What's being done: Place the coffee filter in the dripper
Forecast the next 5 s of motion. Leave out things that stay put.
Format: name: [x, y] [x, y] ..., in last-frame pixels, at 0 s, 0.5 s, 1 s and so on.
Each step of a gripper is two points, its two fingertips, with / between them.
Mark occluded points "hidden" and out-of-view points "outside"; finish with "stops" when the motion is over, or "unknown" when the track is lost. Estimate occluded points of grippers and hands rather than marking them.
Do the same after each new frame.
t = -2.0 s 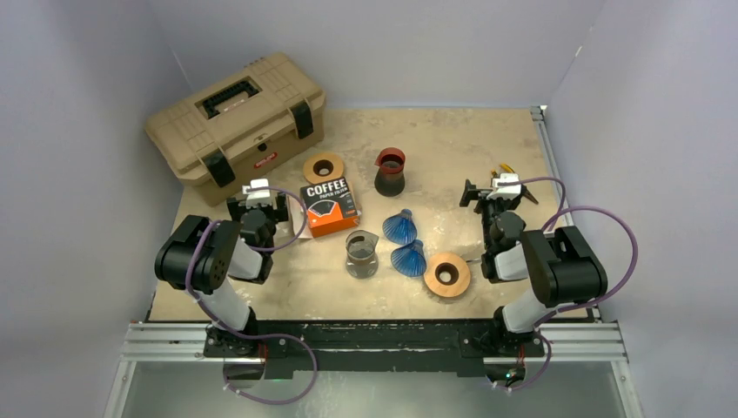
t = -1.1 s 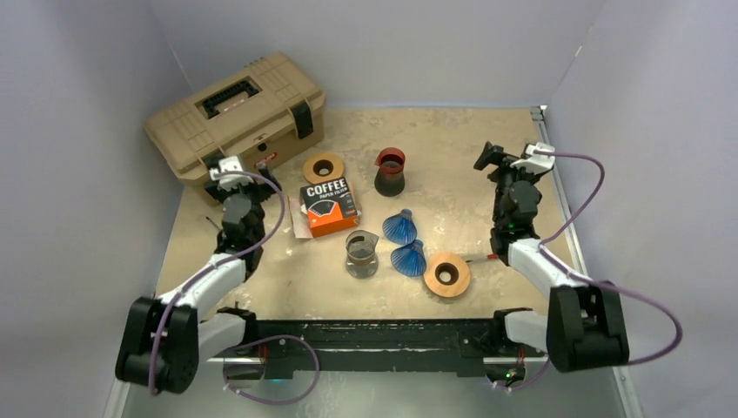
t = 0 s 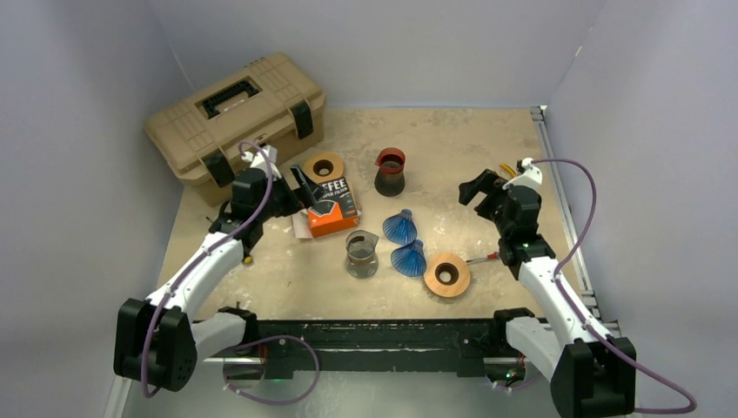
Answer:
clear glass carafe: [362, 254] [362, 254] [362, 254] [363, 253] [366, 250] [371, 237] [361, 239] stops
robot's left gripper: [300, 199]/[326, 190] [338, 212]/[365, 217] [338, 235]/[362, 243] [343, 237]/[359, 243] [355, 237]/[359, 238] [358, 227]/[360, 228] [350, 210]/[368, 215] [344, 203]/[368, 209] [328, 202]/[358, 201] [308, 189]/[339, 179] [302, 180]/[334, 171]
robot's right gripper: [462, 185]/[488, 197] [461, 189]/[488, 199] [452, 195]/[478, 205] [449, 194]/[475, 203] [444, 198]/[470, 205] [442, 200]/[468, 207] [441, 200]/[466, 207] [440, 201]/[466, 207] [440, 201]/[465, 207] [438, 204]/[462, 210] [435, 205]/[459, 210]

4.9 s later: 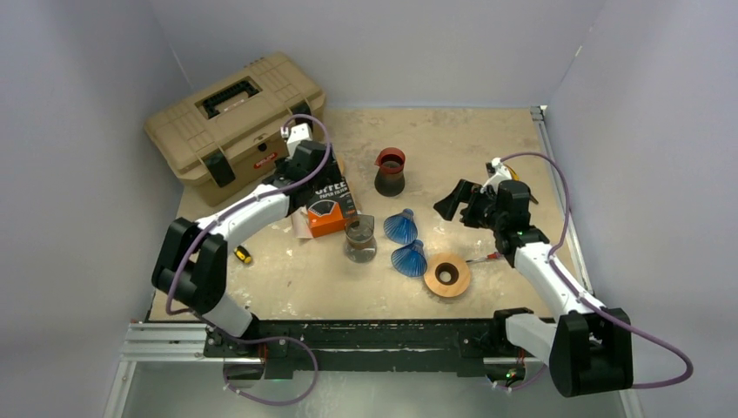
wooden ring holder: [324, 169] [324, 169] [324, 169] [324, 169] [326, 172] [334, 177] [343, 181] [353, 187] [362, 193] [370, 196] [374, 199]
robot's left gripper: [302, 181]/[334, 172] [297, 181]/[327, 171] [298, 182]/[325, 170] [304, 177]/[323, 168] [308, 180]/[319, 175] [304, 157]/[316, 153] [309, 176]/[322, 174] [339, 189]/[351, 189] [346, 191]/[358, 192] [355, 193]/[367, 195] [354, 193]/[370, 195]
robot's right gripper: [436, 205]/[460, 210] [433, 208]/[458, 213] [433, 207]/[457, 212] [432, 204]/[456, 209] [433, 200]/[457, 204] [434, 199]/[458, 204] [429, 196]/[451, 200] [425, 191]/[442, 191] [398, 198]/[411, 196] [390, 196]/[396, 197] [391, 195]/[391, 195]

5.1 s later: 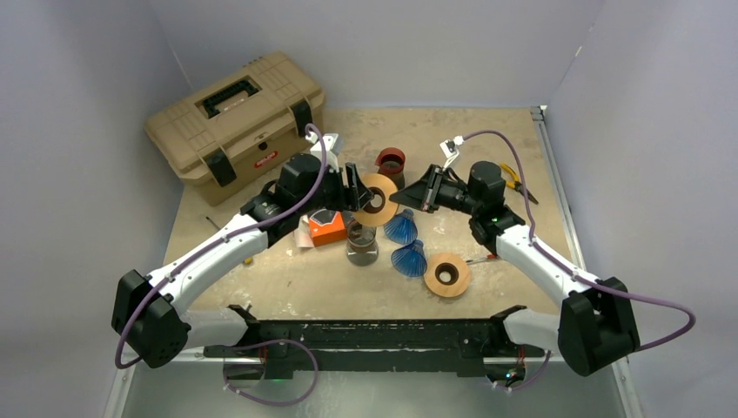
wooden ring holder: [375, 200] [382, 199] [390, 198] [386, 193] [379, 195] [378, 194] [377, 195] [377, 196] [376, 197] [376, 196] [364, 195]
robot's left gripper: [353, 192]/[372, 195] [356, 191]/[383, 194] [340, 190]/[361, 186] [345, 184]/[362, 184] [362, 189]/[367, 192] [367, 195]/[369, 198] [361, 197]/[365, 201] [361, 200]/[361, 201] [360, 202]/[360, 202] [359, 200]/[360, 201] [349, 199]/[350, 199]
robot's right gripper: [391, 197]/[391, 197] [400, 195]/[401, 195] [410, 193]/[410, 193] [406, 187]/[406, 187] [401, 190]/[401, 189] [399, 189]/[399, 189] [398, 190]/[398, 189] [398, 190]/[398, 190] [396, 188]/[399, 182] [399, 184]/[411, 175] [397, 189]/[406, 183]

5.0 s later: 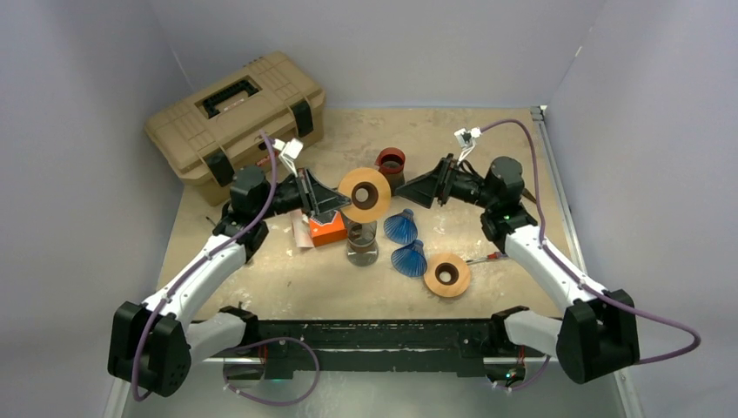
wooden ring holder: [364, 195] [365, 199] [365, 203] [366, 206] [366, 208] [366, 212] [365, 217] [364, 218] [362, 220] [362, 224] [363, 227]
robot's left gripper: [349, 199]/[350, 199] [346, 200]/[346, 201] [346, 202]/[347, 203] [330, 196]/[345, 200] [297, 190]/[326, 195] [277, 197]/[311, 199] [277, 199]/[310, 201] [280, 200]/[313, 202] stops
robot's right gripper: [397, 189]/[406, 183] [381, 201]/[382, 197] [380, 200]/[380, 199] [382, 207]/[382, 207] [383, 208]/[383, 208] [382, 213]/[382, 213] [380, 218]/[380, 218] [377, 218]/[378, 219] [377, 219]/[377, 220] [377, 224]/[377, 224] [377, 226]/[380, 229]

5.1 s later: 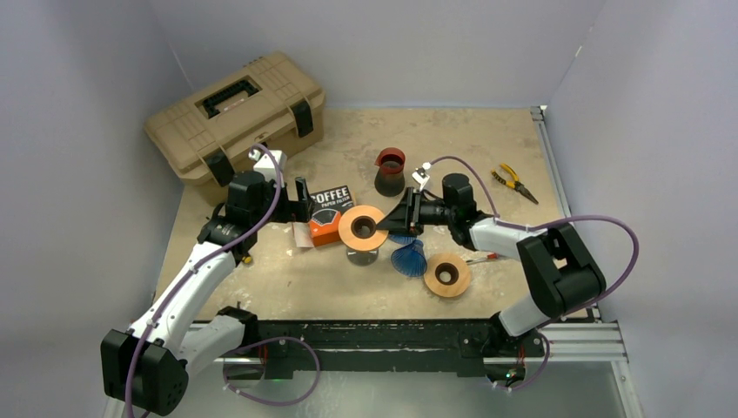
robot's left gripper: [282, 201]/[315, 204] [282, 201]/[315, 204] [283, 201]/[315, 204] [283, 201]/[315, 204] [283, 201]/[315, 204] [282, 200]/[315, 203] [281, 199]/[314, 202] [297, 201]/[325, 202] [305, 204]/[331, 205] [307, 209]/[332, 208] [307, 210]/[333, 209]
robot's right gripper: [377, 226]/[381, 230] [377, 216]/[386, 219] [376, 221]/[380, 222] [373, 223]/[378, 224] [374, 220]/[388, 221] [381, 210]/[399, 209] [393, 221]/[415, 221] [402, 234]/[427, 234] [406, 242]/[432, 243] [405, 248]/[428, 248] [399, 256]/[418, 254]

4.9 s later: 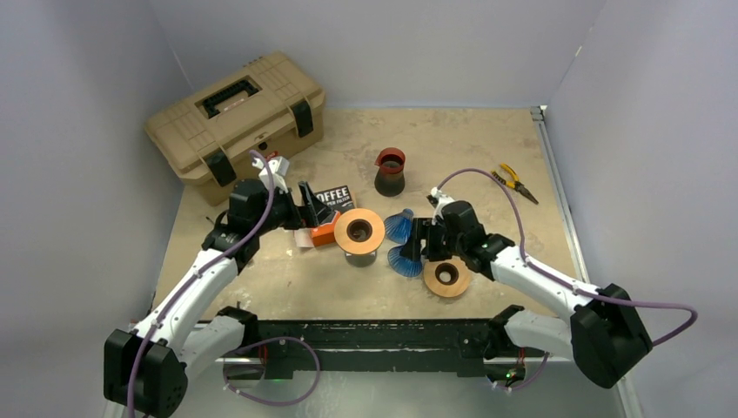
blue ribbed cone dripper: [406, 259] [402, 257] [398, 248] [402, 242] [411, 228] [404, 204] [376, 202] [366, 198] [361, 196] stops
blue ribbed cone dripper: [399, 226] [399, 226] [392, 213] [381, 197] stops
robot's left gripper: [307, 210]/[333, 210] [307, 210]/[333, 209] [307, 209]/[333, 208] [306, 208]/[332, 207] [308, 204]/[333, 204] [314, 195]/[337, 196] [341, 189]/[364, 195] [338, 192]/[359, 195] [345, 195]/[350, 195] stops
robot's right gripper: [400, 253]/[420, 251] [402, 256]/[416, 254] [413, 253]/[413, 253] [418, 246]/[418, 246] [430, 233]/[430, 233] [421, 209]/[421, 209] [394, 206]/[394, 206] [383, 201]/[383, 201] [379, 201]/[379, 201] [370, 196]/[389, 191] [371, 191]/[400, 183]

